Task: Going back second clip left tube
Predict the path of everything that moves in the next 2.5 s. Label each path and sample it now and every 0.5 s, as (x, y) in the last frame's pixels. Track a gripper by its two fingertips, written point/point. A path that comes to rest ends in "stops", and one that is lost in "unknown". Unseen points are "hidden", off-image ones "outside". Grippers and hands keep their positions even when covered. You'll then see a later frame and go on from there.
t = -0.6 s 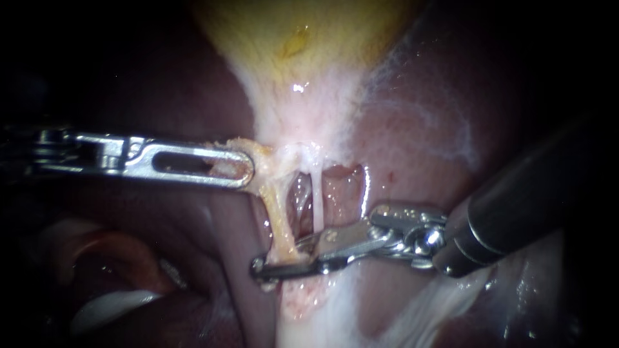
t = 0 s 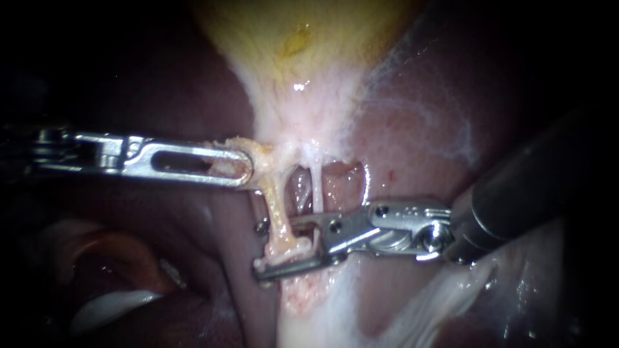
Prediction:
left gripper: (252, 170)/(249, 164) (251, 170)/(248, 164) (251, 170)/(247, 164) (250, 170)/(246, 164) (258, 171)/(255, 165) (265, 171)/(261, 165)
right gripper: (257, 227)/(258, 276) (271, 226)/(270, 280) (291, 224)/(288, 281) (356, 186)/(358, 246) (377, 172)/(379, 233) (382, 167)/(385, 228)

